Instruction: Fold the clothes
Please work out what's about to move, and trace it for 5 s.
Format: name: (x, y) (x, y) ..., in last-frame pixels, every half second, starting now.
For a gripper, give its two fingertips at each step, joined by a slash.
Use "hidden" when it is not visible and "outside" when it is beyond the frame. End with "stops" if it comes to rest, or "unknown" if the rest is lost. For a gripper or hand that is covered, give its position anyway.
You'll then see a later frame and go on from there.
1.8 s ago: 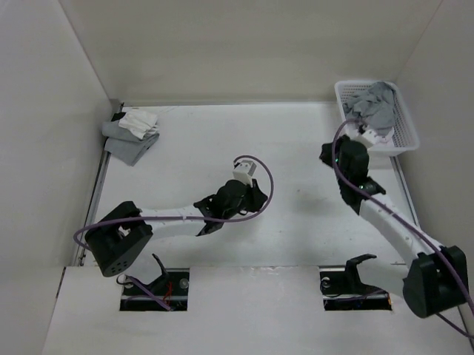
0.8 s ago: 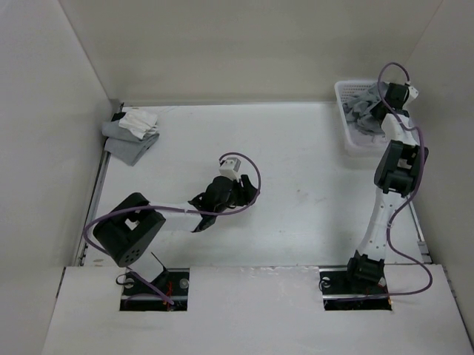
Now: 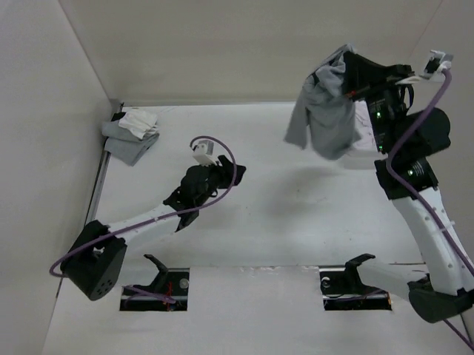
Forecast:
grey tank top: (326, 107) (264, 177) (251, 190) (252, 189) (252, 189) (252, 189) (252, 189) (252, 185) (252, 172) (243, 170) (230, 174)
robot's left gripper: (233, 167)/(244, 167) (184, 172)/(193, 166) (202, 187)/(212, 183) (222, 169)/(228, 168) (224, 167)/(231, 168) (223, 169)/(229, 170) (222, 170)/(229, 172) (225, 172)/(227, 172) (218, 170)/(220, 170) (200, 169)/(202, 168) (192, 168)/(193, 167)
robot's right gripper: (346, 52)/(346, 52) (268, 148)/(268, 148) (265, 136)/(270, 137) (268, 183)/(268, 183) (266, 201)/(267, 201) (259, 206)/(264, 206) (258, 209)/(267, 211) (261, 210)/(261, 210) (271, 178)/(271, 178) (289, 168)/(295, 171) (304, 188)/(308, 190)

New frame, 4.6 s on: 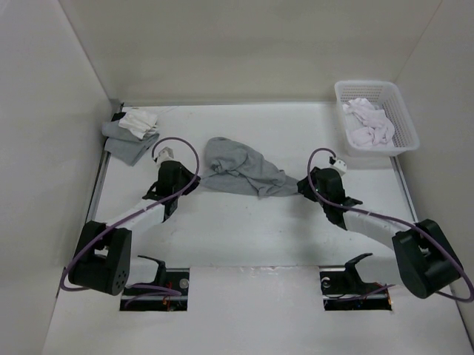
grey tank top: (241, 170) (227, 174) (227, 175) (228, 175) (234, 174) (250, 152) (249, 162) (244, 97) (245, 89) (243, 120) (239, 156)
robot's left gripper: (197, 178)/(199, 177) (185, 161)/(186, 160) (187, 165)/(188, 164) (188, 165)/(189, 164) (193, 159)/(194, 158) (132, 95)/(133, 95) (140, 83)/(142, 82) (168, 45)/(170, 43) (124, 20)/(125, 19) (160, 168)/(161, 166) (164, 183)/(165, 182)
robot's right gripper: (299, 183)/(305, 186) (292, 193)/(299, 195) (285, 196)/(291, 198) (289, 199)/(292, 200) (293, 182)/(293, 182) (375, 118)/(375, 118) (352, 89)/(352, 89) (310, 19)/(310, 19) (346, 17)/(346, 17) (301, 202)/(301, 202) (293, 213)/(293, 213)

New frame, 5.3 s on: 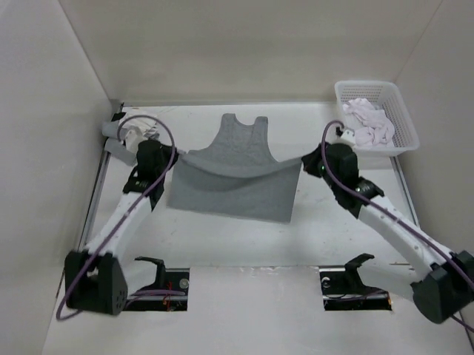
grey tank top: (237, 176) (238, 160) (239, 150) (239, 150) (239, 150) (239, 150) (235, 169) (237, 170) (240, 168) (243, 172) (246, 185)
robot's left gripper: (172, 148)/(174, 147) (180, 108)/(186, 102) (171, 181)/(176, 175) (177, 180)/(181, 175) (178, 178)/(179, 176) (178, 177)/(179, 175) (158, 146)/(159, 144) (156, 133)/(157, 132) (179, 138)/(180, 136) (180, 157)/(181, 155) (180, 183)/(182, 181)
robot's right gripper: (303, 157)/(303, 157) (295, 107)/(302, 112) (287, 180)/(287, 180) (289, 182)/(296, 186) (289, 187)/(293, 191) (289, 188)/(289, 188) (307, 166)/(307, 166) (317, 147)/(317, 147) (296, 131)/(296, 131) (303, 153)/(303, 153) (311, 186)/(311, 186)

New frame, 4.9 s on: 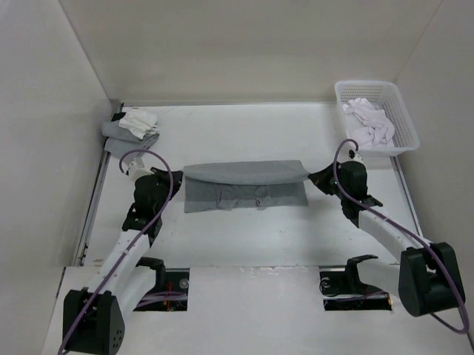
grey tank top: (246, 185) (247, 188) (247, 189) (240, 189) (234, 190) (245, 190) (250, 190) stops
robot's left gripper: (179, 173)/(180, 171) (175, 197)/(178, 193) (214, 192)/(218, 189) (190, 193)/(193, 189) (197, 184)/(201, 181) (219, 181)/(224, 178) (212, 173)/(218, 170) (198, 171)/(203, 167) (226, 189)/(230, 187) (218, 187)/(224, 184) (199, 163)/(213, 159)
robot's right gripper: (310, 175)/(310, 175) (313, 193)/(316, 196) (307, 193)/(313, 199) (297, 191)/(303, 196) (286, 195)/(286, 195) (306, 181)/(306, 181) (253, 168)/(253, 168) (223, 186)/(230, 185) (257, 193)/(257, 193) (260, 197)/(264, 198) (283, 188)/(295, 189)

